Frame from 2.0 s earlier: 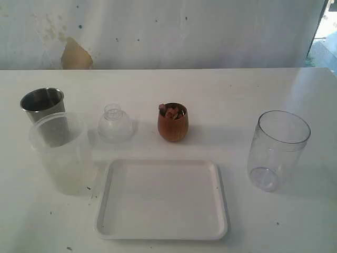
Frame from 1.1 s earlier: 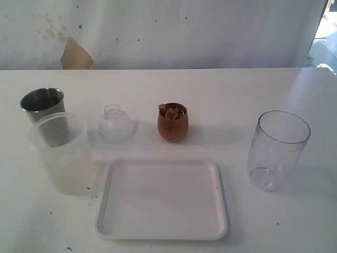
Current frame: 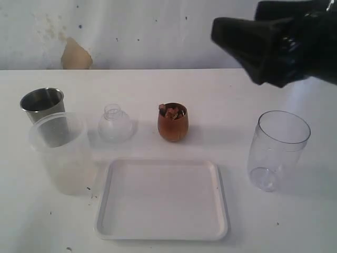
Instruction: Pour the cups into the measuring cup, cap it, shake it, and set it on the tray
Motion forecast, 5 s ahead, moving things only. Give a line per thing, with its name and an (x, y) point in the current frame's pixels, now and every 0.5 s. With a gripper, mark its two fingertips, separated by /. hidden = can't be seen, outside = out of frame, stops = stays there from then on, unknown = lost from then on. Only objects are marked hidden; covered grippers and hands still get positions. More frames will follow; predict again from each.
brown wooden cup: (173, 122) (173, 122) (173, 122) (173, 122) (173, 121) (169, 119) (168, 120) (167, 110) (167, 80) (187, 29) (247, 26)
gold coins and brown pieces: (172, 113) hidden (172, 113) (172, 113) (172, 112) (168, 111) (167, 111) (166, 102) (166, 71) (189, 19) (249, 18)
robot's right gripper: (209, 28)/(249, 8) (142, 114)/(178, 95) (145, 127)/(179, 115) (148, 134)/(179, 125) (162, 138)/(192, 126) (157, 132)/(185, 121) (153, 133)/(180, 122) (150, 134)/(174, 123) (154, 116)/(180, 104) (164, 29)/(200, 15) (227, 45)/(267, 22)

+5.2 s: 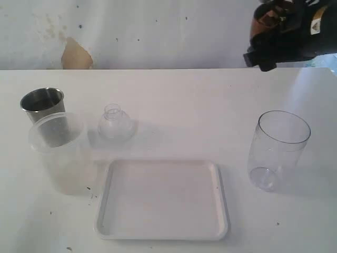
brown wooden cup: (271, 25) hidden hidden hidden (333, 98) (331, 92) (324, 89) (317, 83) (312, 79) (309, 78) (306, 77)
gold coins and brown pieces: (274, 17) hidden hidden hidden (333, 96) (331, 93) (328, 97) hidden hidden hidden (307, 81)
robot's right gripper: (254, 53)/(294, 35) (335, 68)/outside outside outside outside (334, 110)/outside (334, 105)/(336, 62) outside/(327, 59) (332, 90)/(313, 52) (331, 87)/(308, 50) (332, 84)/(305, 51)

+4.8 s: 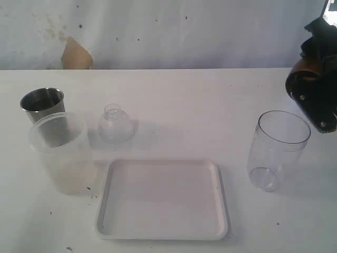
brown wooden cup: (307, 77) (305, 77) (303, 78) (300, 83) (294, 89) (292, 92) (290, 93) (289, 92) (289, 91) (287, 90) (285, 88)
gold coins and brown pieces: (308, 81) (306, 81) (305, 83) (294, 107) (276, 146) (270, 163) (266, 173) stops
robot's right gripper: (332, 85)/(306, 51) (333, 83)/(304, 52) (329, 79)/(300, 48) (322, 89)/(289, 62) (317, 84)/(284, 59) (314, 89)/(279, 68) (315, 88)/(278, 68) (315, 88)/(279, 68) (312, 86)/(276, 67) (317, 76)/(277, 65) (305, 74)/(267, 62)

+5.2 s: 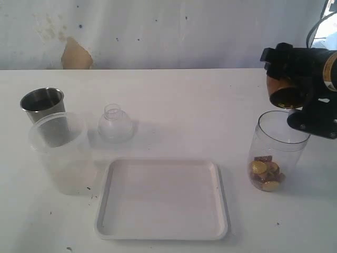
brown wooden cup: (285, 87) (283, 87) (282, 87) (266, 82) (242, 73) (226, 54) (216, 30) (198, 28) (173, 64) (166, 94) (178, 52)
robot's right gripper: (305, 73)/(267, 62) (297, 75)/(258, 68) (298, 70)/(259, 65) (287, 76)/(255, 56) (245, 76)/(225, 43) (226, 72)/(221, 26) (196, 66)/(221, 29) (164, 55)/(190, 35) (144, 104)/(176, 94) (147, 123)/(177, 113) (161, 73)/(193, 65)

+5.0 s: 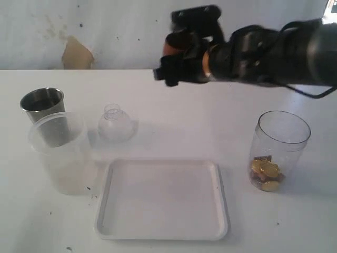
brown wooden cup: (178, 52) (300, 38) (264, 95) (262, 99) (260, 102) stops
robot's right gripper: (161, 73)/(193, 65) (275, 54)/(311, 50) (249, 106)/(274, 99) (243, 113)/(266, 106) (244, 109)/(274, 99) (248, 78)/(280, 69) outside outside outside stops

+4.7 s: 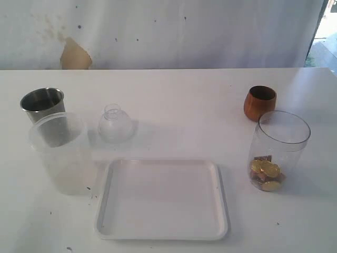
robot's left gripper: outside outside outside outside outside outside outside outside outside/(3, 121) outside/(20, 102) (20, 145)/(51, 139)

